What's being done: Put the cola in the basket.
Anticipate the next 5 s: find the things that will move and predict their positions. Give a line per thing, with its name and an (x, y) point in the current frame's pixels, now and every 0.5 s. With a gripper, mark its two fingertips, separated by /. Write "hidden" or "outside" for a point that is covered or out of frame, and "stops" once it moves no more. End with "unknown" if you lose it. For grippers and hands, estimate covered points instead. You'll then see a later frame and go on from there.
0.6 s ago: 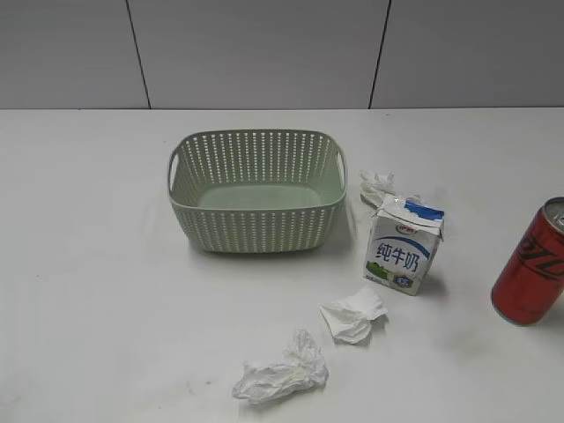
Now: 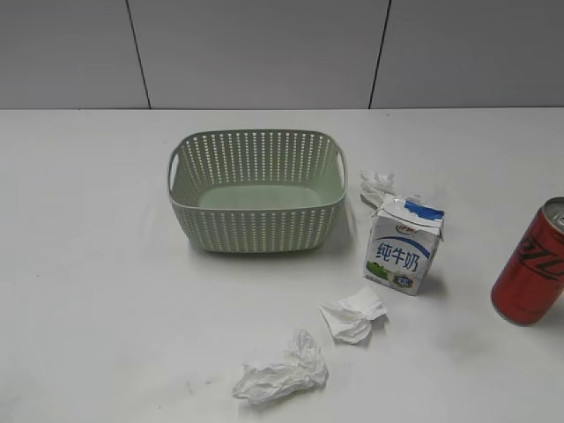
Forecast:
red cola can: (538, 262) (538, 262) (538, 262) (538, 262) (543, 255) (546, 201) (492, 84) (320, 104) (278, 145) (269, 174) (263, 173)
robot's right gripper: outside outside outside (542, 222)/outside (533, 239)/outside (554, 176)/outside (494, 22)/(543, 13) (282, 73)/(320, 56) (257, 167)/(289, 148) (243, 171)/(280, 151) (237, 144)/(281, 124)

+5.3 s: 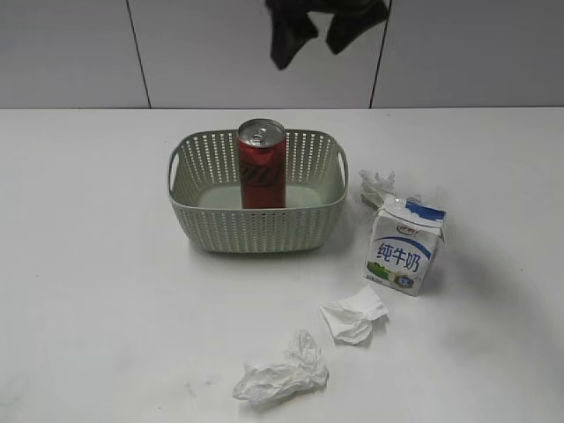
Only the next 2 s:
robot's right gripper: (279, 64)/(327, 53) (497, 16)/(548, 21) outside outside outside

